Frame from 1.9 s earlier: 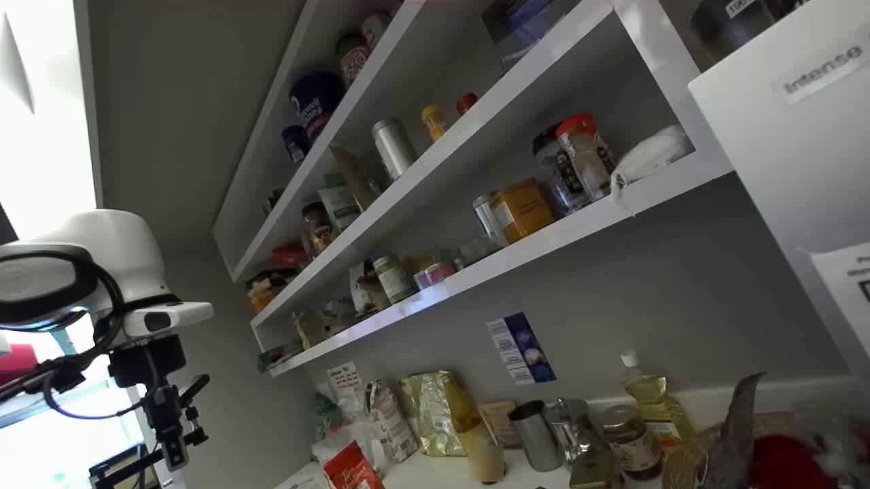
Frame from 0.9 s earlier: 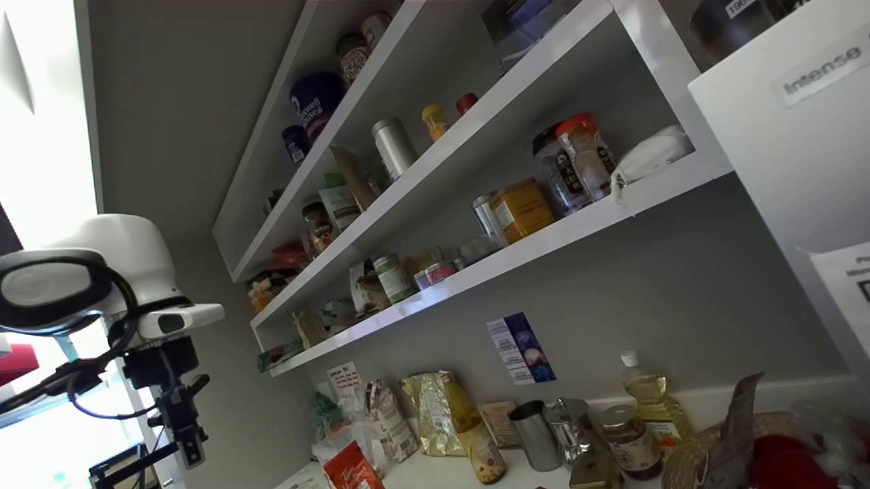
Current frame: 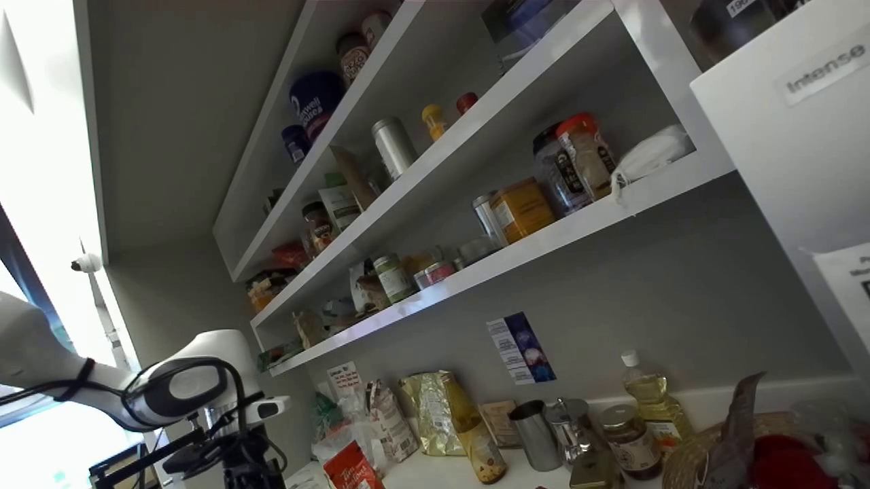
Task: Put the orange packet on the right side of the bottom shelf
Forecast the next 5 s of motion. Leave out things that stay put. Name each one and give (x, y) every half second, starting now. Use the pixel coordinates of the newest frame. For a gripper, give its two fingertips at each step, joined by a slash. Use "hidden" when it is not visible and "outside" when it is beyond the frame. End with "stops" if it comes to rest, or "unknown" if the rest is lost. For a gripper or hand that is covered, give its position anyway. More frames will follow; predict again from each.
gripper: outside outside outside outside outside (349, 488)/outside (349, 488)/outside (352, 481)/outside (351, 485)/outside (352, 488)/outside outside

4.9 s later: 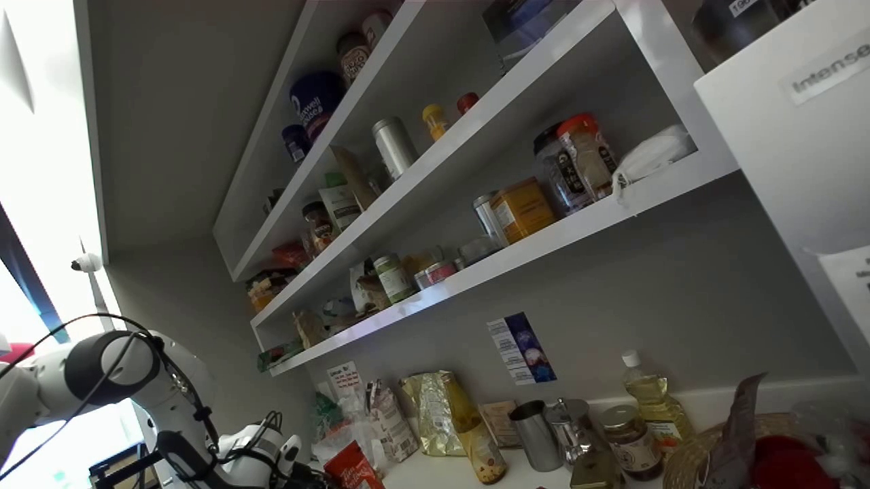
orange Tim Hortons packet: (357, 484) (357, 484) (366, 469) (373, 452) (347, 433) (340, 402) (351, 380) (357, 362) (363, 345) (410, 281) (469, 212)
gripper: outside outside outside (362, 460)/(362, 461) (329, 441)/(329, 441) (327, 406)/(326, 406) (344, 370)/(344, 370) (335, 369)/(335, 369) (332, 344)/(332, 344) (385, 280)/(385, 280) (441, 215)/(441, 216)

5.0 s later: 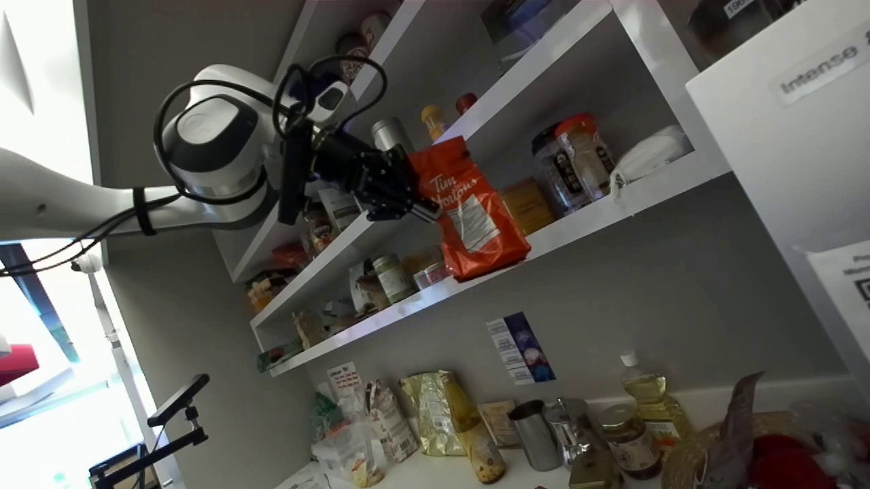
orange Tim Hortons packet: (469, 212) (480, 203) (490, 194) (502, 182) (498, 173) (508, 181) (514, 183) (516, 184) (511, 187) stops
gripper: (441, 215)/(441, 216) (473, 199)/(472, 199) (481, 188)/(481, 189) (483, 180)/(483, 181) (477, 172)/(477, 172) (490, 185)/(490, 185) (499, 186)/(499, 186) (498, 193)/(497, 193) (491, 195)/(491, 196) (497, 186)/(485, 206) (490, 181)/(470, 217)

